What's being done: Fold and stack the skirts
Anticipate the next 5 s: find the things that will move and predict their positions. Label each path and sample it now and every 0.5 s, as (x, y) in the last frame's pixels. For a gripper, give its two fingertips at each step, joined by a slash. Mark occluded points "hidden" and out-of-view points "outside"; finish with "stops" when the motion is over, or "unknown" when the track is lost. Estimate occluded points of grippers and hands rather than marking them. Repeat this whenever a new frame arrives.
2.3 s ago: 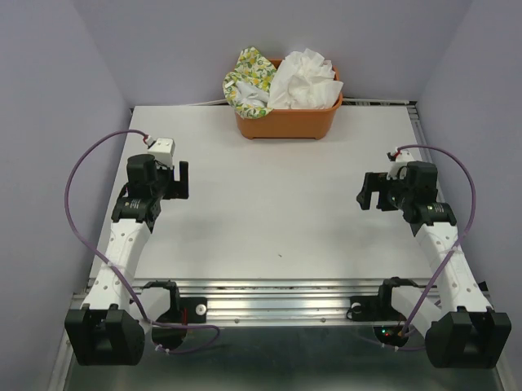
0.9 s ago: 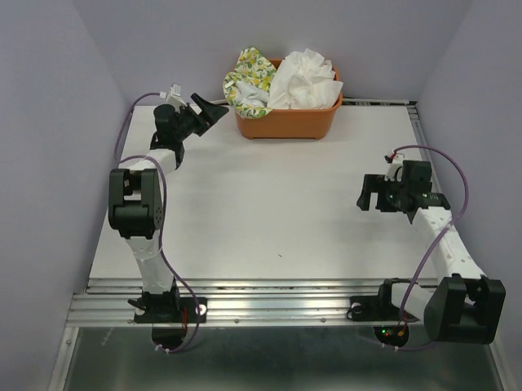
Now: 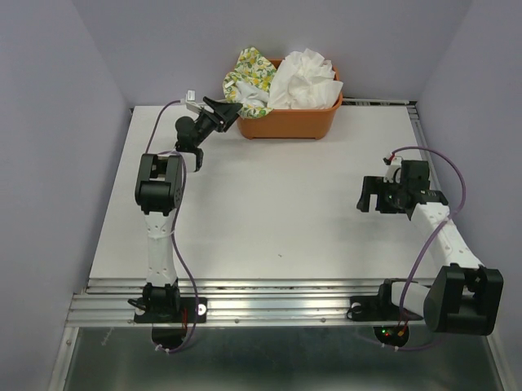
lemon-print skirt: (250, 82) (250, 82) (250, 81) (254, 80) (260, 79) (268, 109) (270, 169) (254, 207) (246, 210) (245, 212) (262, 217)
robot's left gripper: (238, 112)/(241, 104) (241, 113)/(242, 108) (242, 108)/(242, 108) (246, 77)/(246, 77) (257, 35)/(257, 35) (272, 40)/(272, 40) (262, 111)/(262, 111) (224, 185)/(224, 185) (206, 181)/(206, 181) (206, 191)/(206, 191) (234, 187)/(234, 187)
robot's right gripper: (358, 206)/(383, 207) (360, 206)/(385, 207) (360, 205)/(385, 207) (360, 205)/(386, 206) (361, 203)/(387, 205) (360, 193)/(386, 193) (359, 190)/(384, 187) (339, 207)/(358, 198) (292, 234)/(305, 218) (273, 240)/(284, 221) (259, 202)/(270, 179)

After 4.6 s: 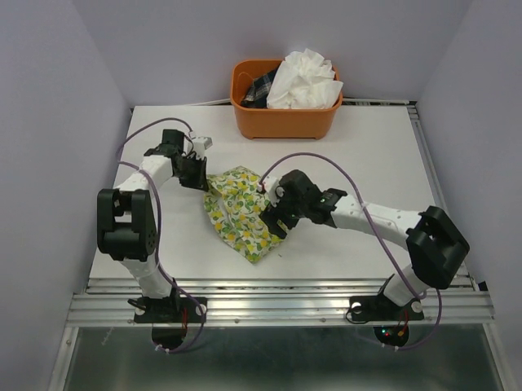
lemon-print skirt: (245, 213) (266, 218) (276, 224) (282, 228) (283, 229) (284, 228) (283, 219) (296, 205) (306, 207) (307, 215) (308, 218)
robot's left gripper: (208, 189)/(208, 189) (237, 187)/(237, 187) (249, 188)/(249, 188) (256, 191)/(256, 191) (257, 191)/(257, 191) (260, 192)/(260, 192) (255, 187)/(255, 187) (219, 160)/(230, 169) (224, 169)/(229, 185) (255, 162)/(254, 179) (260, 181)/(253, 196)
robot's right gripper: (269, 231)/(281, 212) (261, 203)/(269, 180) (263, 212)/(264, 188) (264, 205)/(265, 191) (265, 210)/(264, 195) (264, 204)/(264, 197) (274, 186)/(274, 186) (306, 149)/(306, 149) (319, 192)/(319, 192) (335, 254)/(335, 254) (337, 257)/(337, 257)

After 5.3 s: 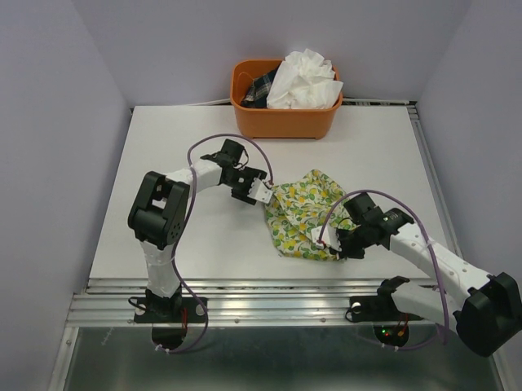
lemon-print skirt: (308, 218) (308, 217) (308, 217) (301, 197) (293, 178) (285, 167) (285, 132) (285, 162) (289, 200) (297, 212) (299, 208)
robot's left gripper: (260, 182)/(254, 197) (269, 177)/(263, 191) (263, 185)/(263, 185) (223, 126)/(223, 126) (206, 122)/(206, 122) (205, 127)/(205, 127) (219, 99)/(219, 99) (202, 122)/(202, 122) (214, 145)/(214, 145) (211, 148)/(230, 158) (232, 181)/(236, 184)
robot's right gripper: (337, 256)/(337, 256) (337, 256)/(337, 256) (339, 244)/(339, 244) (356, 150)/(356, 150) (370, 122)/(370, 122) (362, 123)/(362, 123) (360, 92)/(360, 92) (369, 109)/(369, 109) (356, 143)/(356, 143) (348, 158)/(371, 142) (348, 176)/(360, 165)

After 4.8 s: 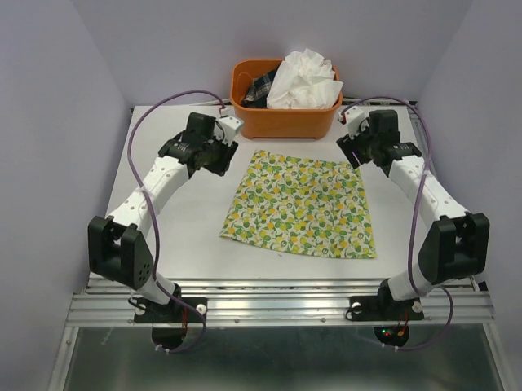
lemon-print skirt: (299, 208) (299, 208) (295, 214) (280, 218) (276, 224) (272, 230) (273, 236) stops
robot's left gripper: (219, 162)/(229, 168) (239, 205)/(240, 206) (240, 193)/(240, 193) (231, 171)/(236, 174) (227, 192)/(231, 196) (235, 187)/(239, 190) (236, 199)/(240, 203) (237, 189)/(245, 198) (227, 141)/(235, 148) (235, 149)/(242, 156) (236, 162)/(242, 168)
robot's right gripper: (349, 157)/(365, 145) (353, 201)/(362, 190) (347, 242)/(351, 229) (301, 237)/(304, 224) (325, 228)/(329, 218) (314, 255)/(314, 246) (309, 254)/(310, 244) (323, 176)/(330, 169) (319, 176)/(327, 171) (323, 182)/(332, 175) (326, 192)/(334, 184)

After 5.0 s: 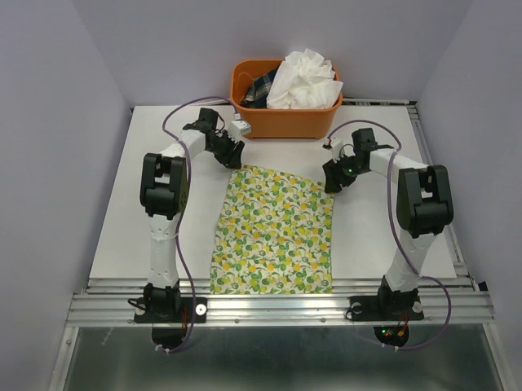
lemon-print skirt: (273, 235) (273, 235) (275, 234) (272, 217) (275, 198) (277, 201) (273, 216) (273, 216) (273, 216) (273, 215) (271, 221)
robot's left gripper: (236, 162)/(242, 168) (241, 166)/(242, 167) (243, 171)/(243, 171) (235, 143)/(235, 143) (233, 127)/(233, 127) (225, 163)/(225, 163) (215, 202)/(217, 212) (226, 215)/(227, 223) (226, 217)/(226, 218) (225, 212)/(225, 212) (225, 222)/(225, 222)
robot's right gripper: (326, 192)/(334, 184) (328, 191)/(334, 186) (331, 190)/(331, 190) (333, 176)/(333, 176) (335, 150)/(335, 150) (334, 171)/(334, 171) (332, 228)/(335, 205) (319, 237)/(320, 222) (318, 230)/(318, 228) (318, 220)/(318, 220) (325, 219)/(325, 219)

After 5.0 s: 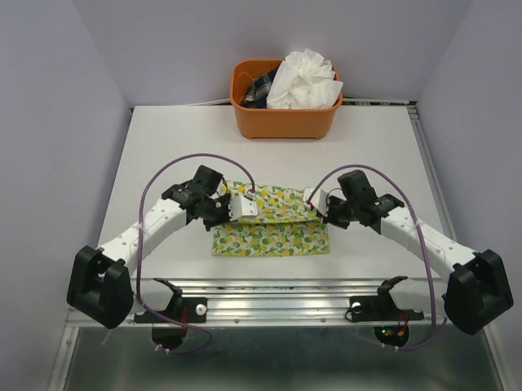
lemon-print skirt: (271, 221) (266, 231) (266, 225) (268, 210) (268, 203) (267, 204) (266, 205) (265, 206) (266, 209) (268, 213) (270, 219)
robot's left gripper: (225, 222)/(225, 222) (222, 248)/(222, 248) (227, 241)/(227, 241) (235, 229)/(235, 229) (249, 197)/(254, 205) (275, 201)/(279, 209) (279, 206)/(280, 208) (279, 213)/(279, 213) (282, 215)/(282, 215) (287, 220)/(287, 220) (291, 228)/(291, 228)
robot's right gripper: (325, 219)/(325, 219) (321, 246)/(321, 238) (318, 234)/(319, 228) (321, 191)/(326, 183) (319, 175)/(327, 170) (310, 207)/(312, 207) (308, 211)/(309, 211) (307, 211)/(309, 212) (307, 212)/(309, 213) (308, 214)/(309, 214) (313, 210)/(315, 212)

